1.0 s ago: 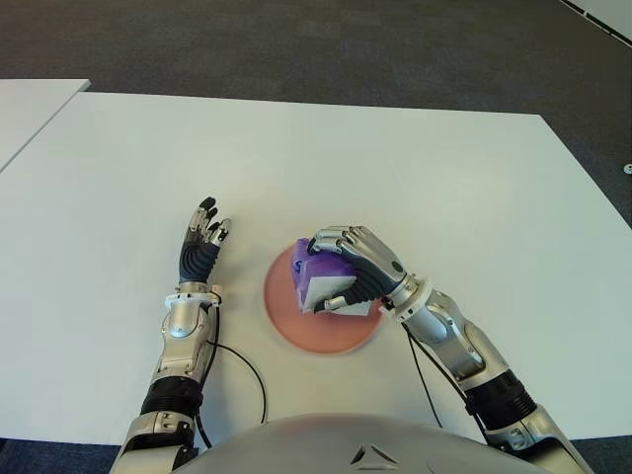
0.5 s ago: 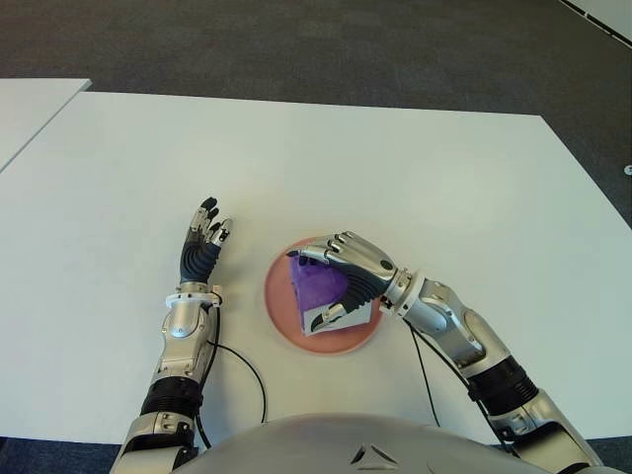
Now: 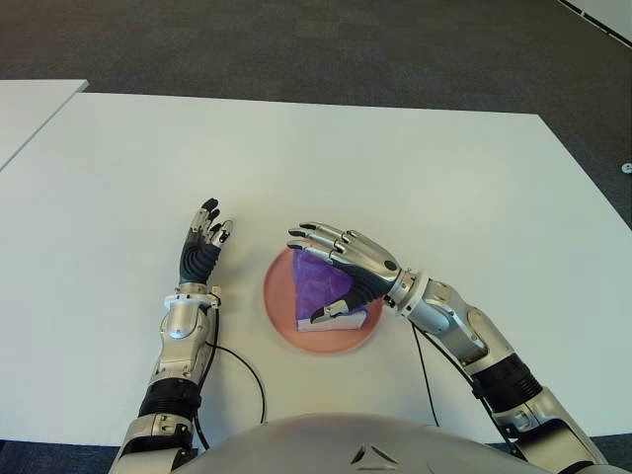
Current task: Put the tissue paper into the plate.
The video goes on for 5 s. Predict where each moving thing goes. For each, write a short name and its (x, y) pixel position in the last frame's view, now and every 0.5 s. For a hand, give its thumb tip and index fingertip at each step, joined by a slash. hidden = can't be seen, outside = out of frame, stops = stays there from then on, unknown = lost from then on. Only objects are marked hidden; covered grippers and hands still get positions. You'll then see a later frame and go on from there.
right robot hand: (311, 320)/(287, 246) (314, 311)/(289, 235) (333, 271)/(314, 193) (375, 205)/(371, 130) (403, 189)/(407, 130) (409, 198)/(415, 155) (401, 211)/(410, 175) (393, 224)/(405, 195) stops

